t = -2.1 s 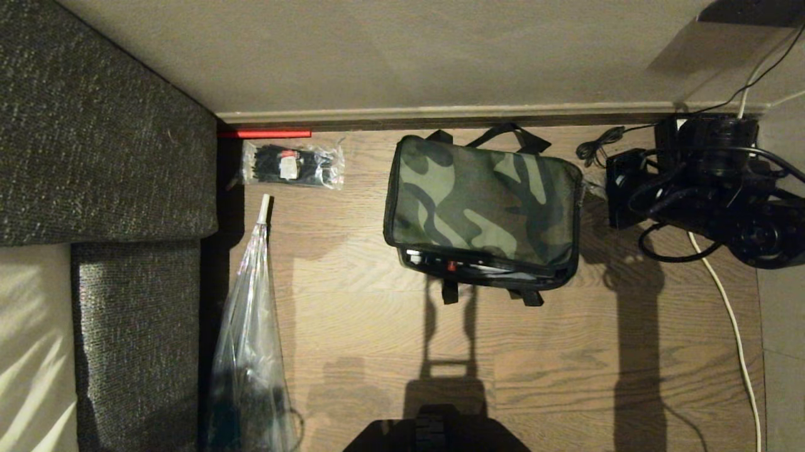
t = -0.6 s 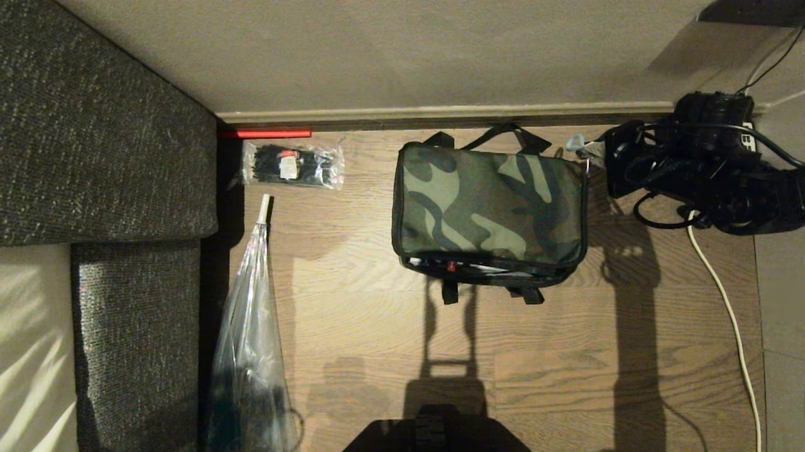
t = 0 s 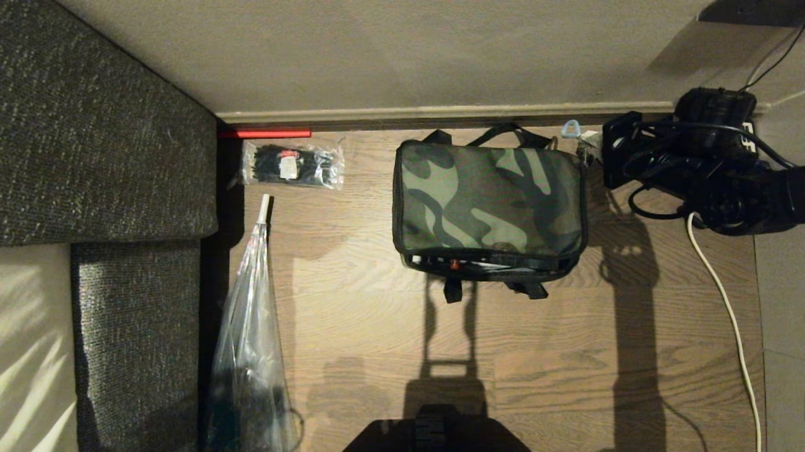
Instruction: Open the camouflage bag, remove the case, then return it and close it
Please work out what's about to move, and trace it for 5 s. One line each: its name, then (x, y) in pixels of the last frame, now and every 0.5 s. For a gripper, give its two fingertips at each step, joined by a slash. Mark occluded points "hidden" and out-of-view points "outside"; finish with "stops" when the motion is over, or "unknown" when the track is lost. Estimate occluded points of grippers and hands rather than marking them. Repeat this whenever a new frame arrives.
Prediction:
robot's right gripper: (580, 132)/(580, 133) (577, 146)/(577, 147) (580, 151)/(582, 160) (578, 157)/(591, 184) (592, 237)/(622, 256) (601, 304)/(628, 313) (571, 234)/(590, 258) (555, 215)/(570, 240) (553, 219)/(570, 243) (548, 228)/(566, 250) (546, 196)/(552, 235)

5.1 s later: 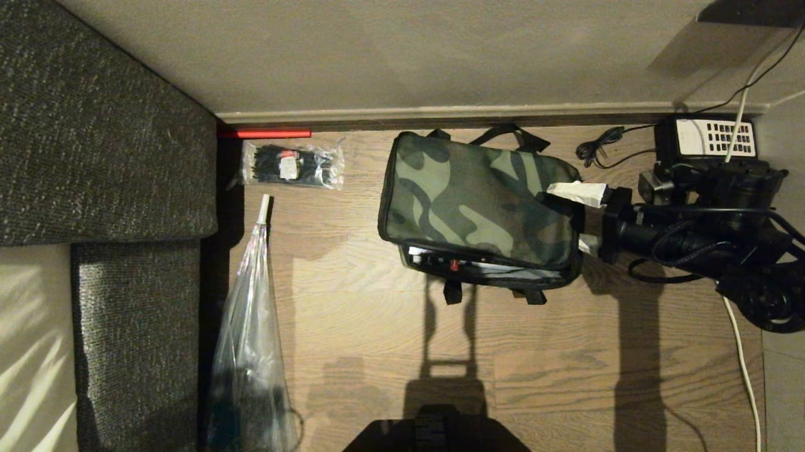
camouflage bag: (483, 211) (483, 210) (484, 207) (486, 207) (489, 206) (491, 187) (493, 164) stops
robot's right gripper: (547, 191)/(552, 232) (553, 191)/(555, 212) (559, 185)/(559, 186) (566, 161)/(566, 163) (573, 137)/(574, 139) (579, 113)/(581, 126) (584, 75)/(588, 107) (623, 9)/(618, 56) (627, 119)/(621, 138) (708, 290)/(708, 290) outside

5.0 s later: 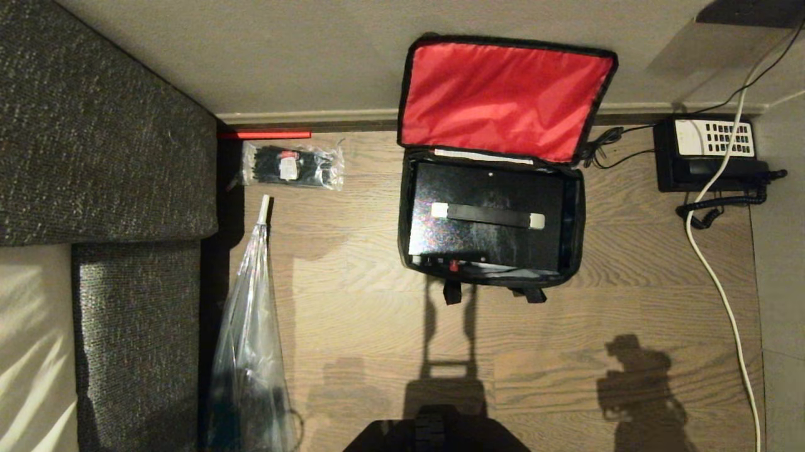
camouflage bag: (498, 162) (498, 162) (498, 162) (498, 162) (498, 162) (498, 162) (498, 155) (497, 149) (497, 143) stops
black case with handle: (487, 221) (487, 221) (487, 221) (487, 221) (487, 221) (487, 221) (486, 215) (486, 209) (485, 203) stops

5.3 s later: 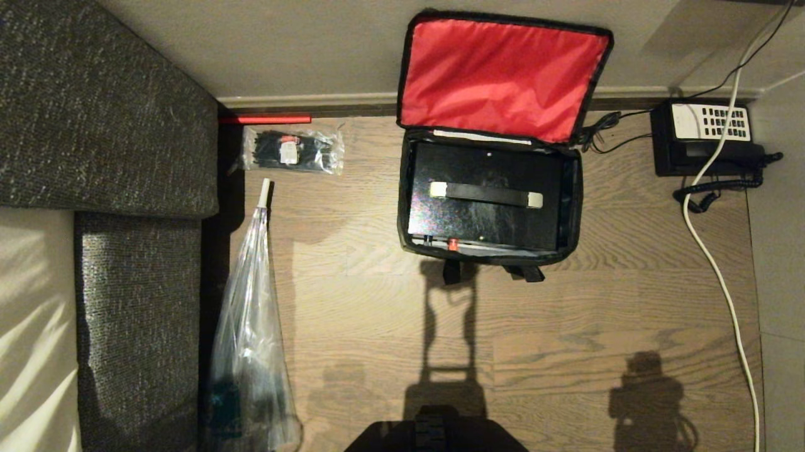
robot's right gripper: outside outside (656, 243)/(657, 243) (558, 236)/(559, 236) (546, 247)/(552, 244) (522, 246)/(554, 218) (511, 232)/(553, 184) (496, 217)/(530, 159) (503, 210)/(529, 152) (491, 217)/(523, 165) (482, 216)/(512, 164)

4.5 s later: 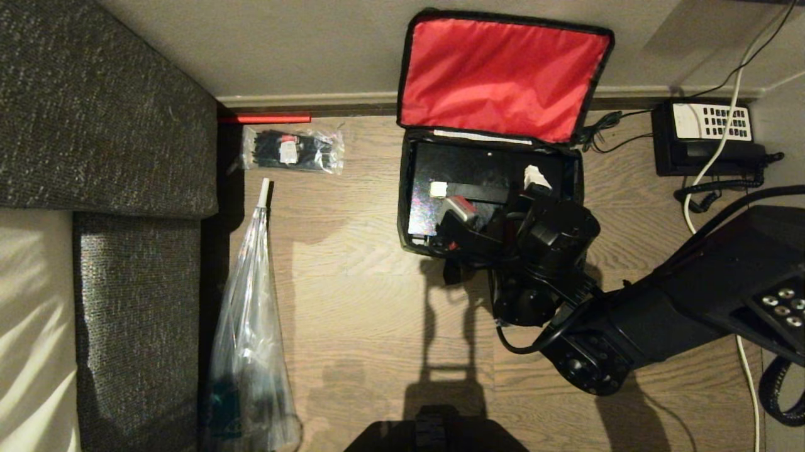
robot's right gripper: (490, 218)/(522, 165) (482, 215)/(512, 164) (484, 204)/(513, 154) (486, 190)/(516, 144) (490, 185)/(522, 142) (486, 187)/(517, 149) (483, 197)/(510, 162) (488, 193)/(505, 172) (493, 189)/(496, 185) (499, 179)/(503, 175) (501, 140)/(505, 135)

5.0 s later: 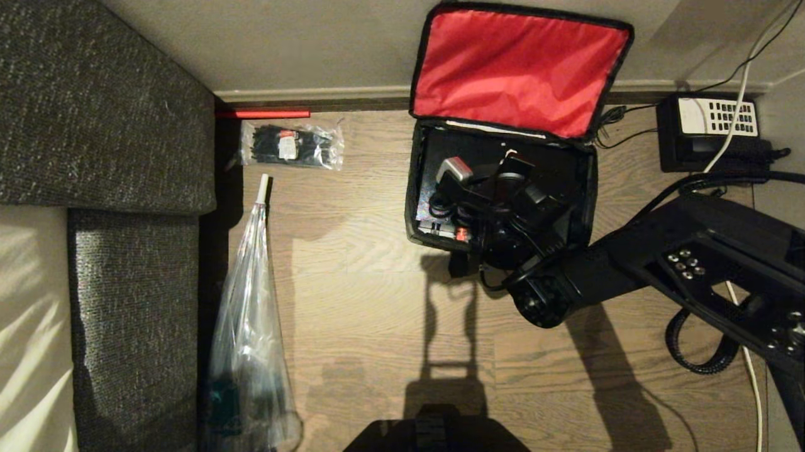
black case with handle: (497, 190) (487, 173) (487, 163) (501, 144) (512, 129) (537, 114) (569, 110) (623, 111) (676, 114) (713, 123) (735, 132)
robot's right gripper: (501, 140)/(505, 135) (498, 114)/(503, 108) (500, 99)/(505, 91) (521, 71)/(527, 62) (541, 48)/(548, 37) (576, 20)/(585, 7) (621, 16)/(631, 2) (698, 24)/(711, 10) (785, 22)/(801, 8) outside outside

